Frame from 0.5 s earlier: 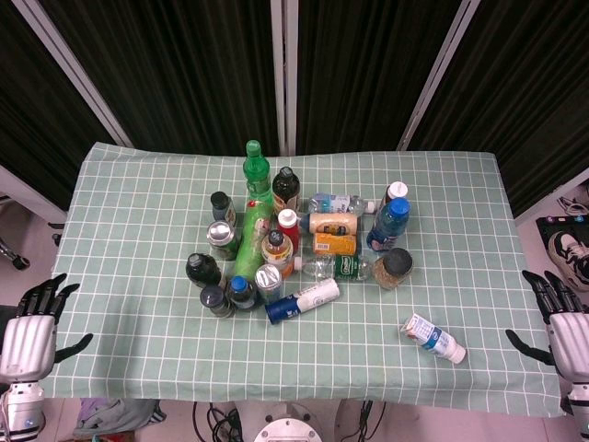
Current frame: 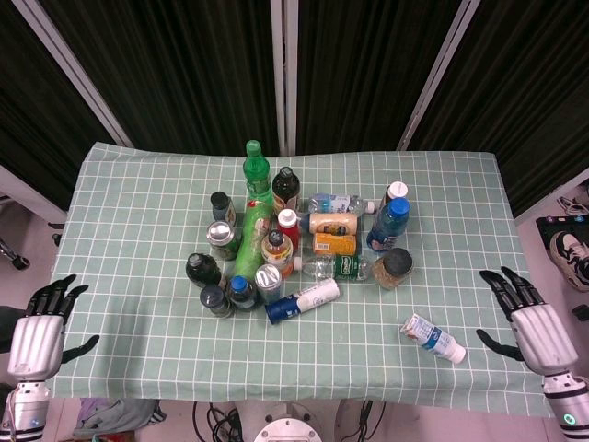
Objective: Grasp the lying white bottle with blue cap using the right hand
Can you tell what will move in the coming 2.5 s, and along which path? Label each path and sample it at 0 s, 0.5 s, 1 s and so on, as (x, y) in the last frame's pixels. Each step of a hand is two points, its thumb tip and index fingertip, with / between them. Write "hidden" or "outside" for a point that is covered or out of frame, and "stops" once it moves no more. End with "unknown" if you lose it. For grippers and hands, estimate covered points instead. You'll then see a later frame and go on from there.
white bottle with blue cap: (302, 301) (302, 301) (302, 301) (302, 304) (298, 304) (285, 307)
left robot hand: (98, 336)/(88, 286) (93, 341)/(81, 291) (87, 345)/(73, 296) (84, 347)/(68, 298) stops
right robot hand: (477, 330)/(480, 272) (379, 323)/(348, 279) (323, 313)/(288, 275) (311, 313)/(290, 291) (307, 314)/(288, 292) (294, 317)/(273, 292)

